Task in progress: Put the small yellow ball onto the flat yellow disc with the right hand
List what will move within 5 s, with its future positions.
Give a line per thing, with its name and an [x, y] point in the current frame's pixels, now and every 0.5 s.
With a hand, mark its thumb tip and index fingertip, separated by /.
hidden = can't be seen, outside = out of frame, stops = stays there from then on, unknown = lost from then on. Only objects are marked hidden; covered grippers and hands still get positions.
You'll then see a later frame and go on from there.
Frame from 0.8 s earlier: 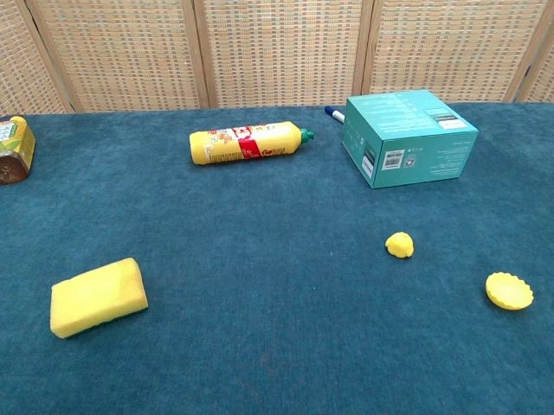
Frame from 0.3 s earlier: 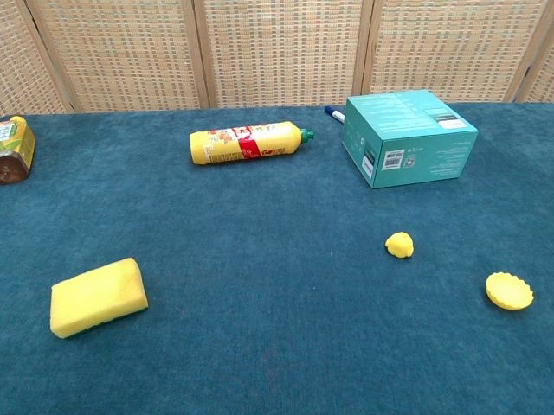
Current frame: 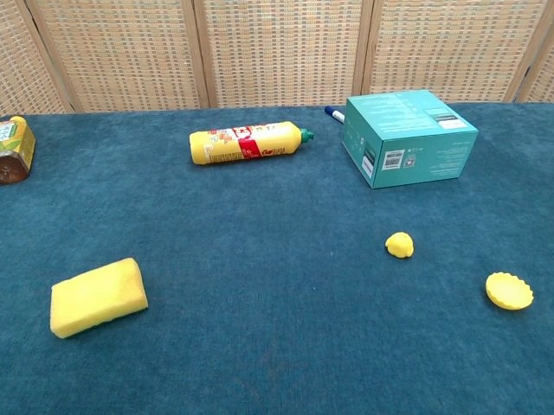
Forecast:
small yellow ball: [400, 245] [400, 245] [400, 245] [400, 245] [400, 245] [400, 245] [400, 245] [401, 244] [404, 244] [423, 220] [480, 242]
five-fingered robot hand: outside outside [552, 186]/[519, 137] [391, 217]/[377, 176] [387, 229]/[377, 197] [394, 239]/[384, 210] [399, 248]/[389, 220] [401, 254]/[392, 228] [405, 258]/[400, 234] [423, 235]/[416, 210] [480, 259]/[470, 230]

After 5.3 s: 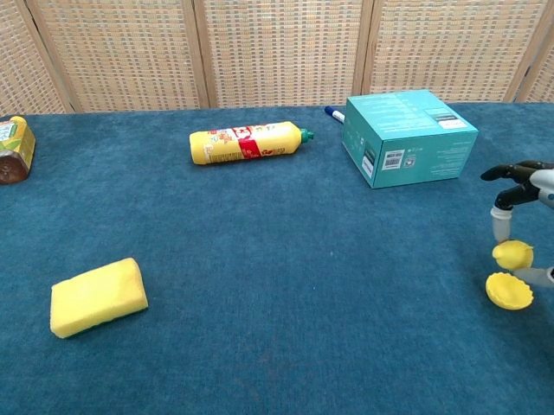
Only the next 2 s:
small yellow ball: [513, 255] [504, 274] [511, 280] [510, 287] [510, 289]
five-fingered robot hand: [514, 273]/[502, 241] [508, 291]/[493, 260] [516, 297]/[501, 265] [525, 303]/[487, 242] [539, 160]/[540, 89]

